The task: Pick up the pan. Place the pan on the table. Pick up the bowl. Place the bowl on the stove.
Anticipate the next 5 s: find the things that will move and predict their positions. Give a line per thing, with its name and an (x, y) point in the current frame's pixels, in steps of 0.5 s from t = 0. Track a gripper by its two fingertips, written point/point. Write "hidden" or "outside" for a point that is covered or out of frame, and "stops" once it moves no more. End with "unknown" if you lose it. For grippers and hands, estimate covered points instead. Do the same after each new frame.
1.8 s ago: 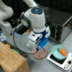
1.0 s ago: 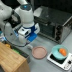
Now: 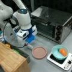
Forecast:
pink pan with white handle: (38, 52) (38, 52) (38, 52) (38, 52) (38, 52) (38, 52) (38, 51) (37, 47) (38, 44) (40, 41) (42, 39)
robot gripper: (26, 44)/(31, 40) (26, 47)/(31, 43) (26, 49)/(31, 44) (27, 49)/(31, 45) (28, 47)/(30, 46) (28, 47)/(30, 46) (28, 46)/(29, 45) (27, 42)/(28, 41) (27, 39)/(29, 38) (29, 35)/(30, 34) (31, 33)/(32, 32)

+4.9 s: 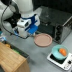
pink pan with white handle: (42, 39) (43, 38) (44, 39) (46, 44) (49, 50) (52, 58) (54, 63) (53, 67) (53, 70) (52, 71) (51, 71)
robot gripper: (30, 34)/(32, 33) (31, 32)/(33, 30) (32, 32)/(33, 31) (33, 37)/(34, 36) (34, 43)/(36, 41) (37, 50)/(39, 48) (39, 56)/(40, 55) (39, 62)/(40, 60) (39, 67)/(41, 65) (38, 69)/(40, 67) (38, 69)/(39, 68)

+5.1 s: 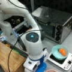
pink pan with white handle: (51, 71) (49, 71) hidden hidden hidden hidden hidden hidden hidden (38, 71) (38, 71)
robot gripper: (38, 70)/(39, 68) (37, 70)/(39, 69) (37, 71)/(39, 70) (37, 71)/(39, 71) (37, 71)/(39, 71) (36, 71)/(41, 69) (35, 71)/(42, 67) (35, 71)/(41, 66) (34, 69)/(41, 62) (33, 61)/(40, 54) (33, 52)/(40, 46)

